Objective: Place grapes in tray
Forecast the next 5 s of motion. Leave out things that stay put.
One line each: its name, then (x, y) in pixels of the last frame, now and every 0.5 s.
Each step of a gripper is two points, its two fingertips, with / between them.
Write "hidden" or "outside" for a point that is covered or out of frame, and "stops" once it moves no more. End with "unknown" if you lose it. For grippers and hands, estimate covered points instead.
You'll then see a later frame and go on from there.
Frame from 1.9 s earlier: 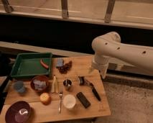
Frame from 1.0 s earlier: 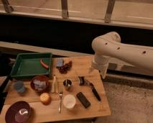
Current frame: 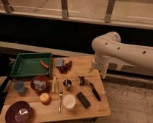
robot's right gripper: (91, 72)/(106, 77) (90, 69)/(104, 74) (79, 61)/(92, 66) (77, 59)/(89, 65) (73, 60)/(85, 65) (66, 63)/(77, 68) (62, 61)/(73, 65) (62, 61)/(73, 65) (65, 61)/(75, 67) (66, 62)/(76, 68) (62, 63)/(71, 69)

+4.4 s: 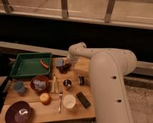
bunch of dark red grapes: (65, 68) (64, 68) (63, 68) (62, 67) (61, 63) (54, 57) (42, 56) (37, 58) (33, 60) (30, 62) (29, 63)
robot's right gripper: (66, 62)/(76, 68) (63, 63)/(72, 68) (62, 65)/(68, 68) (65, 65)/(66, 66) (65, 60)/(66, 61) (58, 54)/(58, 54) (42, 53)/(43, 53) (36, 54)/(37, 55) (36, 56)/(36, 56) (33, 58)/(34, 59) (29, 60)/(30, 60)

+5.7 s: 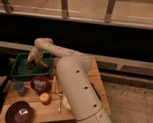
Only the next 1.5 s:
bunch of dark red grapes: (31, 65) (32, 65) (33, 67) (33, 67)
robot's right gripper: (30, 61)/(36, 62) (27, 60)/(41, 62) (27, 59)/(41, 61) (27, 53)/(42, 54)

